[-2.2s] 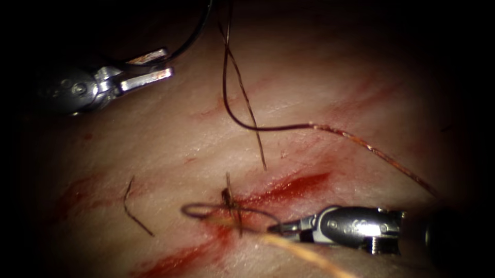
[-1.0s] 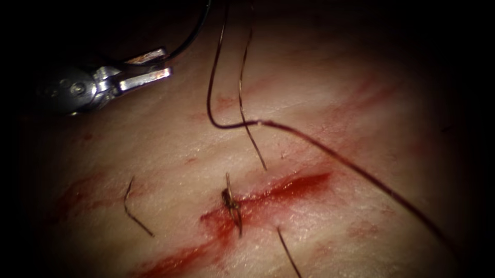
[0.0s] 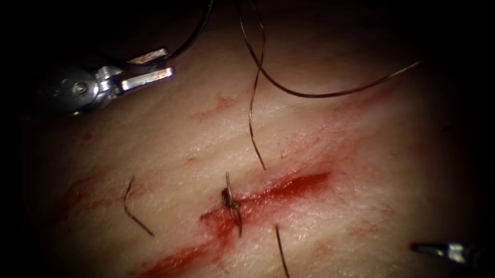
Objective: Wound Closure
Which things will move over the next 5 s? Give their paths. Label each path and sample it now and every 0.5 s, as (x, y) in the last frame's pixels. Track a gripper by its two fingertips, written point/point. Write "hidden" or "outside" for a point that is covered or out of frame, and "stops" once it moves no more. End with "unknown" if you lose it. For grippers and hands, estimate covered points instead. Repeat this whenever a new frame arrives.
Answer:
right gripper: (411, 247)/(415, 277) (355, 217)/(359, 254) (308, 206)/(313, 246) (272, 211)/(276, 245) (260, 223)/(260, 236) (268, 229)/(268, 242) outside outside outside (389, 214)/(392, 258) (366, 201)/(370, 244)

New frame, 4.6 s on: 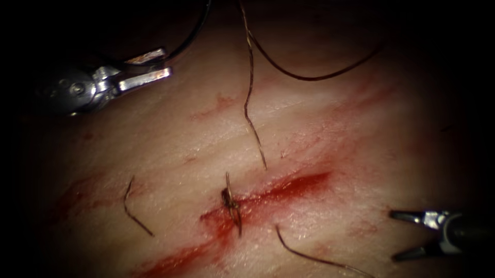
curved suture needle: (182, 43) (182, 43) (182, 43) (181, 43) (174, 44) (155, 53) (145, 57) (144, 55) (145, 55) (145, 58) (136, 68)
long brown suture thread: (286, 97) (286, 97) (286, 98) (285, 99) (287, 99) (271, 98) (258, 96) (255, 95) (255, 96) (258, 107) (260, 117)
left gripper: (163, 52)/(170, 73) (164, 52)/(171, 72) (164, 52)/(171, 72) (163, 51)/(171, 72) (156, 54)/(163, 74) (134, 65)/(140, 84) (123, 70)/(129, 87) (123, 69)/(130, 85) (124, 69)/(131, 85) (123, 73)/(130, 89) (115, 83)/(122, 99)
right gripper: (389, 214)/(392, 258) (360, 198)/(364, 241) (305, 204)/(308, 245) (257, 211)/(261, 247) (260, 229)/(261, 248) (279, 250)/(280, 263) outside outside outside (403, 221)/(408, 261) (353, 213)/(357, 253)

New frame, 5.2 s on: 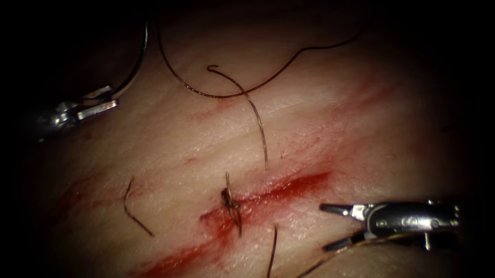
curved suture needle: (131, 74) (131, 73) (131, 72) (131, 72) (131, 72) (123, 86) (102, 123) (103, 65) (130, 116) (134, 130) (132, 127)
long brown suture thread: (260, 120) (261, 120) (262, 120) (259, 122) (258, 124) (251, 125) (232, 127) (234, 119) (237, 128) (234, 127) (230, 122)
left gripper: (111, 88)/(118, 103) (112, 86)/(119, 102) (112, 86)/(119, 101) (112, 86)/(119, 101) (111, 86)/(118, 100) (104, 100)/(111, 114) (86, 137)/(92, 150) (90, 76)/(95, 84) (100, 118)/(102, 122) (174, 153)/(180, 183) (263, 178)/(274, 243)
right gripper: (320, 207)/(323, 248) (291, 205)/(294, 246) (258, 218)/(258, 239) (253, 241)/(253, 254) (287, 271)/(289, 277) (335, 260)/(336, 271) (367, 218)/(365, 255) (380, 192)/(377, 233) (378, 183)/(375, 224) (373, 183)/(369, 222) (367, 183)/(362, 221)

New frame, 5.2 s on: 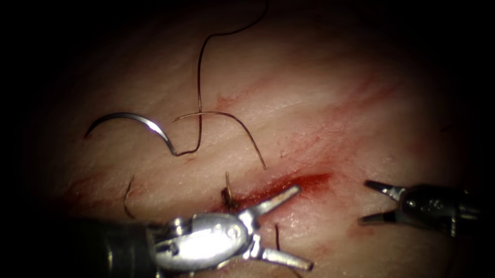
long brown suture thread: (229, 120) (227, 120) (227, 120) (226, 120) (225, 120) (224, 120) (224, 120) (224, 120) (224, 120) (224, 120) (236, 128)
left gripper: (299, 188)/(312, 266) (380, 221)/(371, 277) (422, 256)/(418, 266) (438, 276)/(437, 277) (372, 204)/(373, 214) (353, 220)/(354, 243) (335, 237)/(336, 272) (343, 216)/(351, 252) (306, 206)/(317, 241) (292, 241)/(299, 277) (323, 228)/(331, 271)

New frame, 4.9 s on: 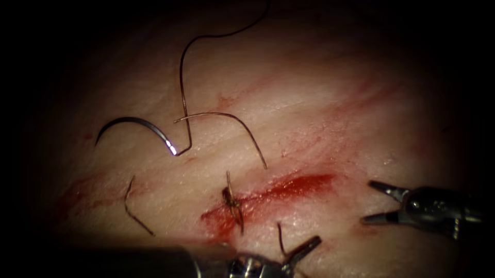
curved suture needle: (135, 130) (132, 131) (132, 133) (133, 134) (134, 133) (135, 131) (135, 131) (135, 131) (135, 131) (138, 130) (150, 123)
long brown suture thread: (224, 120) (259, 134) (265, 132) (261, 131) (263, 134) (268, 139) (268, 139) (268, 139) (268, 139) (270, 138) (274, 132)
left gripper: (319, 239)/(326, 277) (339, 200)/(349, 246) (353, 182)/(367, 229) (364, 171)/(383, 222) (372, 147)/(393, 205) (385, 141)/(401, 197) (418, 210)/(424, 261) (451, 225)/(455, 266) (461, 228)/(463, 266) (463, 232)/(465, 257) (439, 198)/(440, 208)
right gripper: (368, 183)/(362, 220) (368, 183)/(361, 221) (367, 184)/(360, 221) (366, 185)/(359, 222) (364, 185)/(357, 222) (362, 185)/(354, 222) (361, 186)/(353, 223) (359, 187)/(351, 223) stops

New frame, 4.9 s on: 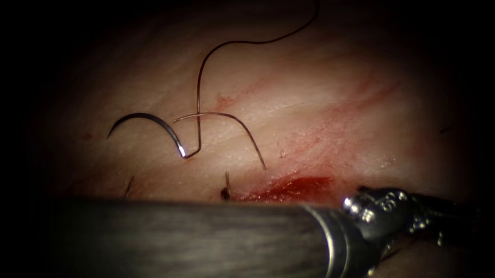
curved suture needle: (149, 127) (152, 110) (148, 103) (150, 105) (150, 105) (144, 102) (137, 100) (132, 98) (136, 107) (140, 128) (114, 167)
long brown suture thread: (275, 135) (270, 121) (258, 117) (253, 121) (251, 124) (247, 125) (243, 127) (231, 130) (246, 140) (210, 164) (208, 166)
left gripper: (466, 218)/(466, 227) (331, 120)/(334, 132) (316, 85)/(318, 96) (300, 91)/(301, 101) (286, 105)/(288, 115) (276, 123)/(277, 132) (265, 141)/(267, 150) (234, 166)/(236, 176) (254, 206)/(255, 217) (275, 151)/(281, 210) (251, 137)/(255, 218)
right gripper: (357, 188)/(349, 224) (354, 187)/(345, 224) (271, 175)/(263, 216) (242, 189)/(238, 213) (237, 196)/(236, 208) (240, 182)/(238, 194) (244, 169)/(240, 180) (262, 151)/(258, 162) (268, 134)/(244, 167) (245, 151)/(226, 187) (237, 154)/(219, 189)

